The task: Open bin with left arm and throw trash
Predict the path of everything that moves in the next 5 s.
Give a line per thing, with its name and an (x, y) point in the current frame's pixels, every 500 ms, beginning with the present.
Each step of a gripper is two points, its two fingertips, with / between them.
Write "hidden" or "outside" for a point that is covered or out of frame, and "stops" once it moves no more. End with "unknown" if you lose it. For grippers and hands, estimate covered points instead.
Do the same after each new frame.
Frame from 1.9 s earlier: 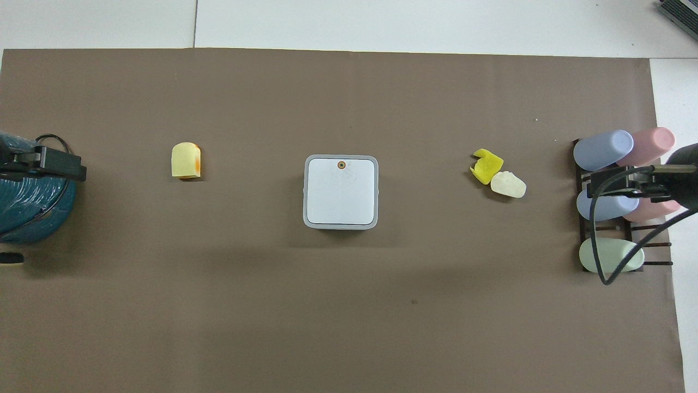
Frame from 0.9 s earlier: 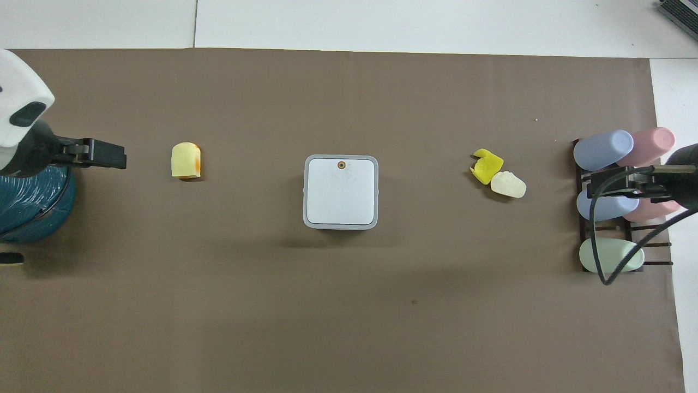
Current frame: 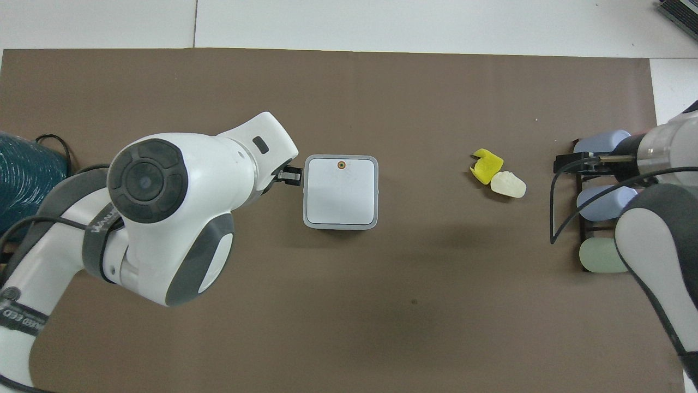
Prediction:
white bin lid: (341, 191) (341, 191) (341, 191) (341, 191) (340, 214) stops
pale yellow and orange chunk: hidden (187, 160) (187, 160) (187, 160) (187, 160) hidden hidden (187, 160) (187, 160) (186, 158) (208, 142)
off-white scrap: (508, 184) (508, 184) (508, 184) (508, 184) (515, 184) (449, 169) (389, 163) (354, 183) (348, 189) stops
robot's left gripper: (281, 167)/(273, 166) (316, 157)/(315, 156) (342, 166)/(341, 166) (328, 189)/(328, 189) (288, 249)/(287, 249) (250, 228)/(249, 228) (203, 161)/(202, 161) (188, 138)/(162, 139) (207, 144)/(170, 145) (191, 155)/(180, 155) (201, 133)/(197, 132)
robot's right gripper: (606, 169)/(558, 167) (554, 172)/(513, 174) (533, 181)/(497, 187) (515, 186)/(497, 190) (511, 183)/(506, 183) (483, 152)/(478, 150) (379, 164)/(375, 161) (356, 184)/(350, 180) (372, 192)/(340, 173) (416, 164)/(377, 147) (504, 151)/(465, 152)

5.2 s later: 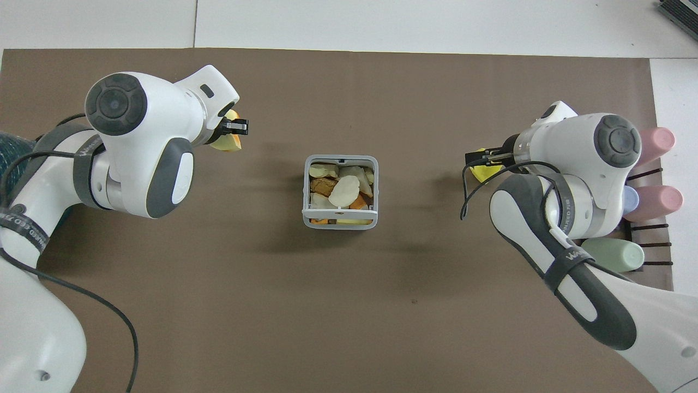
pale yellow and orange chunk: (226, 132) (311, 167) (347, 186) (359, 185) stops
bright yellow scrap: (486, 166) (486, 166) (491, 163) (485, 156) (434, 165) (358, 186) (341, 195) stops
robot's left gripper: (229, 126)/(225, 126) (316, 154)/(311, 154) (355, 174)/(329, 169) (360, 179)/(317, 171) (314, 159)/(269, 156) (253, 163)/(207, 161) (203, 187)/(151, 184) (144, 153)/(85, 149) (116, 150)/(54, 146) (81, 149)/(19, 146) (67, 162)/(7, 162)
robot's right gripper: (507, 155)/(470, 159) (502, 165)/(474, 170) (489, 166)/(487, 166) (492, 153)/(490, 153) (436, 158)/(434, 157) (363, 185)/(354, 180) (366, 195)/(339, 185) (418, 165)/(375, 154) (544, 140)/(492, 131) (614, 183)/(555, 167) (650, 192)/(591, 180)

